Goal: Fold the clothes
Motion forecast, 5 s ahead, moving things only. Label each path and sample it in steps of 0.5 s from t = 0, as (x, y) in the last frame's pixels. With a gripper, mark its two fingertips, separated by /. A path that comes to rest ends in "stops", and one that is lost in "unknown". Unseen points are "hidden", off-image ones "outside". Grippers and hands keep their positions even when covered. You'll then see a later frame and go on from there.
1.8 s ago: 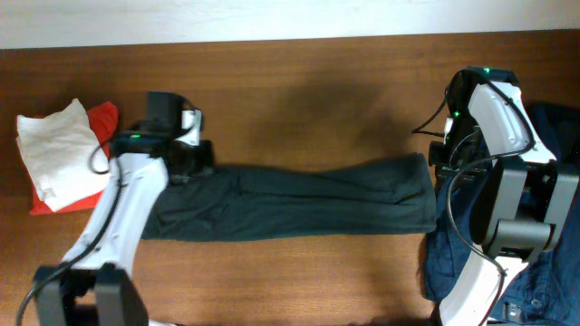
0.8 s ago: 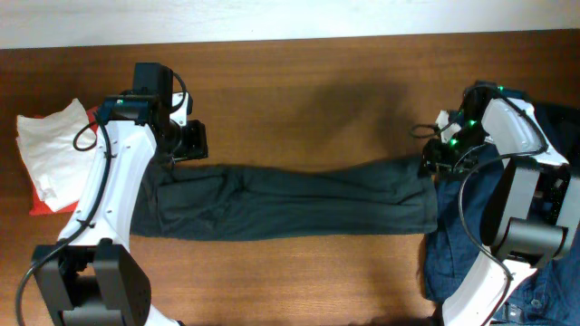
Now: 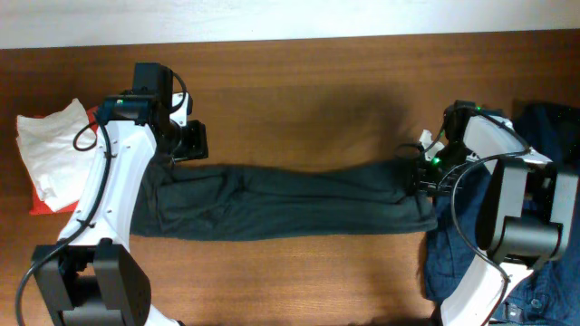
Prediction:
dark green garment: (285, 202) (273, 201) (247, 202) (246, 202) (248, 202) (250, 201) (226, 197) (246, 197) (260, 198) stops
robot's left gripper: (181, 156)/(207, 151) (164, 173)/(193, 169) (163, 173)/(191, 169) (163, 173)/(192, 169) (124, 192)/(163, 181) (159, 198)/(171, 195) (157, 198)/(157, 198) (215, 176)/(215, 176) (278, 183)/(278, 183) (281, 175)/(298, 175) (215, 151)/(233, 146)
robot's right gripper: (409, 195)/(418, 196) (399, 183)/(400, 183) (305, 189)/(305, 189) (282, 201)/(299, 197) (361, 178)/(387, 177) (361, 179)/(387, 178) (373, 174)/(401, 175) (392, 167)/(423, 170) (392, 167)/(423, 170) (392, 167)/(423, 170) (282, 174)/(309, 167)

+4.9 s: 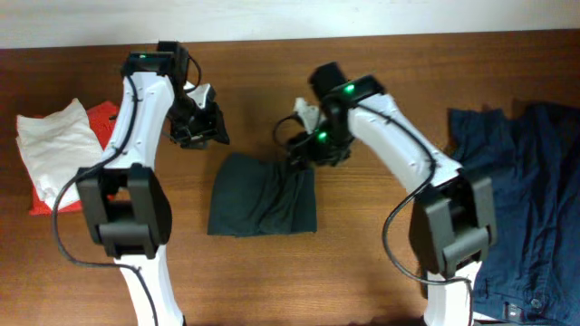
dark green garment: (262, 197) (266, 194) (271, 192) (275, 190) (273, 183) (270, 176) (183, 162) (56, 147) stops
robot's left gripper: (211, 147)/(230, 142) (223, 150)/(238, 146) (234, 147)/(248, 144) (217, 184)/(217, 184) (214, 178)/(226, 178) (288, 154)/(296, 154) (162, 109)/(164, 109) (35, 123)/(37, 122) (6, 121)/(45, 106) (183, 139)/(224, 137) (151, 195)/(206, 206)
robot's right gripper: (288, 170)/(316, 164) (314, 161)/(318, 160) (314, 216)/(337, 210) (333, 187)/(343, 186) (354, 140)/(374, 138) (368, 150)/(391, 147) (370, 150)/(392, 147) (370, 150)/(393, 147) (370, 152)/(394, 149) (391, 157)/(432, 172) (420, 209)/(470, 210)

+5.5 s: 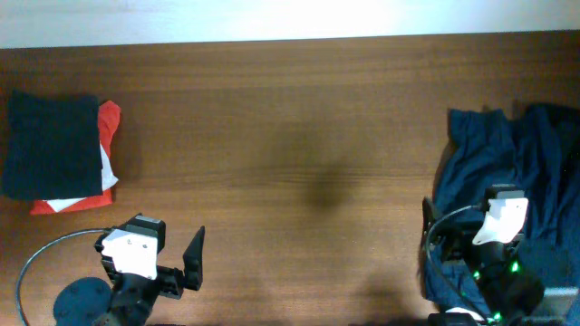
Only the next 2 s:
robot's left gripper: (144, 216)/(201, 228) (154, 249)/(207, 259) (154, 251)/(207, 261) (163, 204)/(212, 211) (163, 204)/(212, 211)
robot's right gripper: (424, 202)/(477, 198) (397, 202)/(445, 193) stops

